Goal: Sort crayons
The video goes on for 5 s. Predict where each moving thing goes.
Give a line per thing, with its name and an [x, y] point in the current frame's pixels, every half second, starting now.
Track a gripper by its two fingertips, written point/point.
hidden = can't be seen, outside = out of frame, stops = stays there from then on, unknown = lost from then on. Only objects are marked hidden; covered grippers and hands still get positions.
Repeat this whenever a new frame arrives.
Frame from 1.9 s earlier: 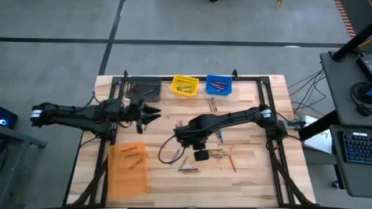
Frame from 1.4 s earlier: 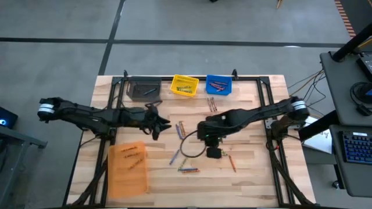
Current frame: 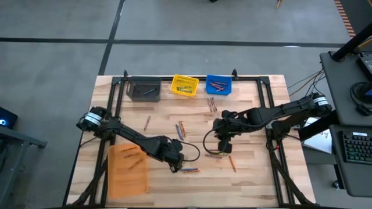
robot's left gripper: [173, 152]/[176, 158] [173, 153]/[175, 157] [174, 154]/[174, 154] [172, 140]/[172, 140] [162, 105]/[162, 105] [148, 85]/[148, 85] [139, 86]/[139, 86] [143, 82]/[143, 82] [145, 87]/[145, 87] stops
robot's right gripper: [215, 136]/[215, 134] [214, 137]/[214, 135] [213, 137]/[213, 135] [211, 137]/[211, 134] [205, 132]/[205, 130] [201, 114]/[201, 112] [202, 111]/[202, 109] stops

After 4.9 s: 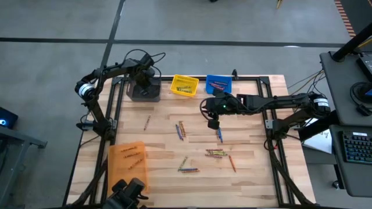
robot's left gripper: [145, 86]/[146, 88] [144, 81]/[145, 83] [158, 81]/[159, 83] [167, 94]/[168, 96] stops
robot's right gripper: [202, 110]/[202, 108] [202, 110]/[202, 108] [201, 110]/[201, 108] [199, 121]/[200, 119] [204, 114]/[205, 113] [205, 107]/[206, 106] [208, 103]/[210, 102] [209, 106]/[210, 105] [208, 107]/[209, 107] [205, 106]/[205, 106] [202, 99]/[202, 99]

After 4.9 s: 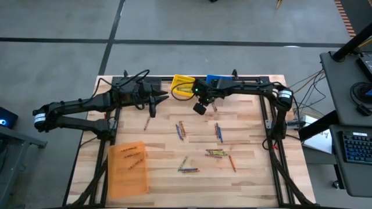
robot's left gripper: [168, 93]/[169, 96] [168, 93]/[169, 96] [168, 93]/[169, 96] [168, 93]/[169, 96] [168, 93]/[169, 96] [168, 93]/[169, 96] [168, 93]/[169, 96] [168, 94]/[169, 96] [168, 95]/[169, 97] [169, 98]/[169, 101] [170, 108]/[171, 110]
robot's right gripper: [201, 101]/[202, 101] [210, 90]/[210, 90] [219, 82]/[219, 82] [218, 84]/[218, 84] [218, 84]/[218, 83] [219, 83]/[219, 83] [218, 85]/[219, 81] [217, 81]/[218, 78] [211, 96]/[212, 93] [208, 113]/[209, 109] [206, 117]/[206, 114]

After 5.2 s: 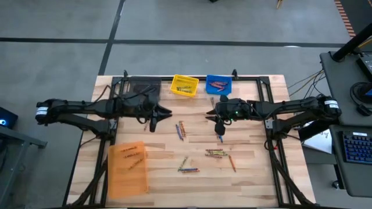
orange crayon: [233, 164] [233, 164] [233, 164] [233, 164] [233, 164] [233, 164] [233, 164] [235, 164] [235, 158] [209, 148] [175, 140]
robot's left gripper: [172, 113]/[172, 115] [179, 121]/[179, 123] [183, 120]/[184, 123] [183, 120]/[184, 123] [183, 117]/[183, 120] [179, 115]/[179, 118] [174, 111]/[174, 114] [166, 106]/[166, 109] [163, 105]/[163, 108] [161, 103]/[161, 106] [158, 102]/[158, 104]
robot's right gripper: [206, 117]/[206, 114] [210, 119]/[211, 117] [222, 137]/[223, 136] [233, 151]/[235, 150] [234, 158]/[236, 156] [232, 162]/[234, 160] [232, 164]/[235, 159] [232, 162]/[233, 161] [235, 158]/[235, 158] [204, 143]/[204, 142] [173, 139]/[173, 139]

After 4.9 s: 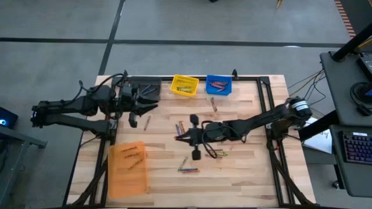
orange crayon: [178, 138] [156, 149] [138, 161] [138, 165] [138, 166] [137, 172] stops
robot's left gripper: [158, 102]/[158, 105] [153, 99]/[153, 101] [150, 99]/[150, 101] [151, 100]/[151, 103] [152, 101]/[152, 103] [153, 101]/[152, 103] [153, 102]/[154, 105] [156, 111]/[157, 113] [152, 119]/[154, 121] [152, 122]/[154, 124] [148, 119]/[150, 121]
robot's right gripper: [176, 138]/[176, 138] [154, 148]/[154, 148] [137, 159]/[137, 159] [137, 164]/[137, 164] [139, 164]/[139, 164] [140, 165]/[139, 163] [144, 163]/[143, 161] [177, 156]/[176, 154] [200, 154]/[200, 152] [204, 151]/[203, 149] [207, 149]/[206, 147]

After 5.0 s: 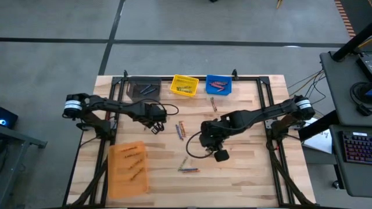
robot's left gripper: [148, 119]/[150, 121] [146, 119]/[148, 120] [146, 117]/[151, 121] [146, 119]/[150, 122] [146, 120]/[150, 122] [148, 121]/[148, 121] [157, 116]/[157, 116] [176, 97]/[176, 97] [196, 90]/[196, 90] [210, 86]/[210, 86] [210, 85]/[210, 85]
robot's right gripper: [207, 149]/[206, 147] [210, 148]/[209, 146] [210, 148]/[209, 146] [210, 148]/[210, 146] [210, 148]/[210, 146] [211, 148]/[210, 146] [216, 146]/[215, 144] [216, 133]/[216, 131] [219, 125]/[218, 123] stops

